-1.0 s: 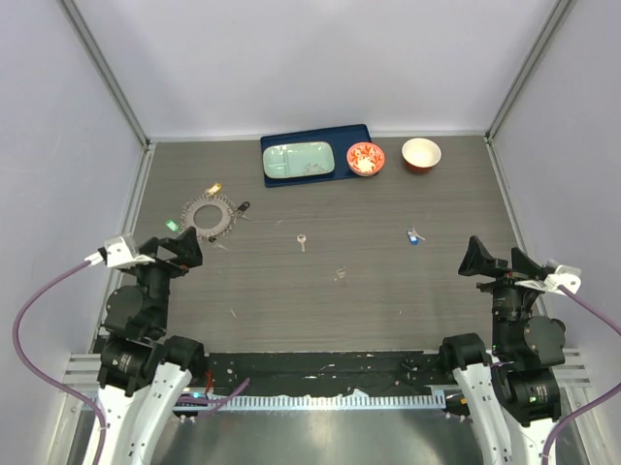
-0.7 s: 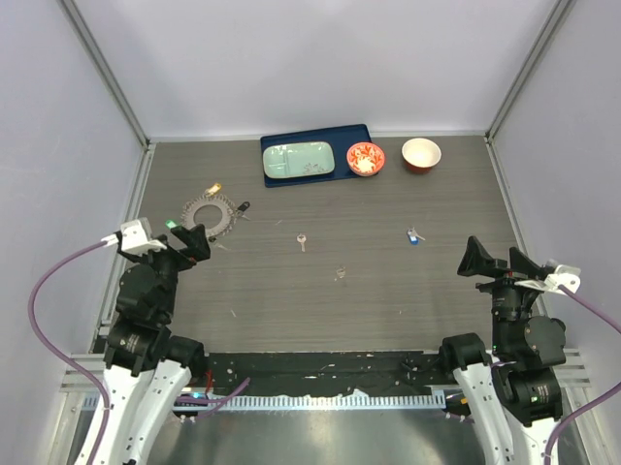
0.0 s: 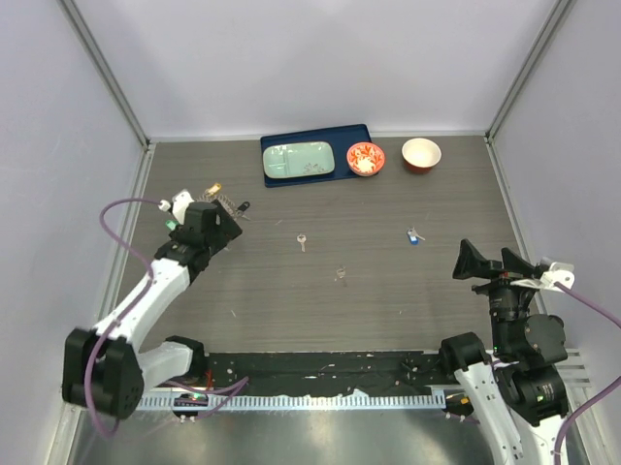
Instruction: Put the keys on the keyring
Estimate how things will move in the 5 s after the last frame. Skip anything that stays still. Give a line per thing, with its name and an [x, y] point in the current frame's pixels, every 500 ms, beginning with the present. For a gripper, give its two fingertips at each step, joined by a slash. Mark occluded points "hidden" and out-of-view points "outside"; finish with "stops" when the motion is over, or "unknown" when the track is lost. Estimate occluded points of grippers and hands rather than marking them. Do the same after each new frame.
robot's left gripper: [206, 246]/[233, 226] [219, 220]/[231, 211] [224, 228]/[232, 224] [222, 237]/[223, 236] [218, 275]/[226, 270] [217, 240]/[226, 234] [227, 223]/[234, 220] [224, 226]/[228, 225] [218, 238]/[219, 237] [205, 254]/[213, 248] [217, 236]/[222, 233]
robot's right gripper: [465, 239]/[503, 246] [457, 241]/[495, 246] [456, 242]/[494, 246] [456, 242]/[494, 246] [454, 242]/[492, 246] [452, 243]/[490, 245] [451, 244]/[489, 245] [451, 244]/[489, 245] [450, 244]/[487, 245] stops

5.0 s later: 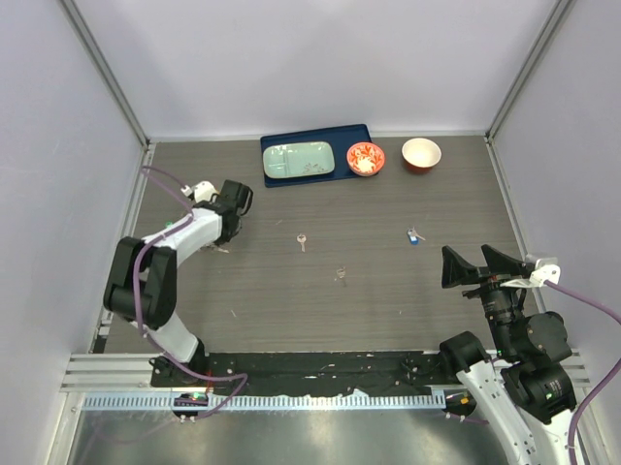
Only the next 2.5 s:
large metal keyring with tagged keys: [205, 224] [204, 226] hidden hidden hidden [242, 281]
robot's left gripper: [216, 238]/[221, 235] [216, 239]/[221, 236] [216, 244]/[217, 244] [227, 268]/[227, 268] [256, 290]/[259, 288] [228, 258]/[253, 244]
robot's right gripper: [445, 245]/[482, 243] [445, 245]/[482, 243] [445, 246]/[482, 243] [443, 246]/[480, 243] [423, 250]/[458, 239] [361, 259]/[384, 250]

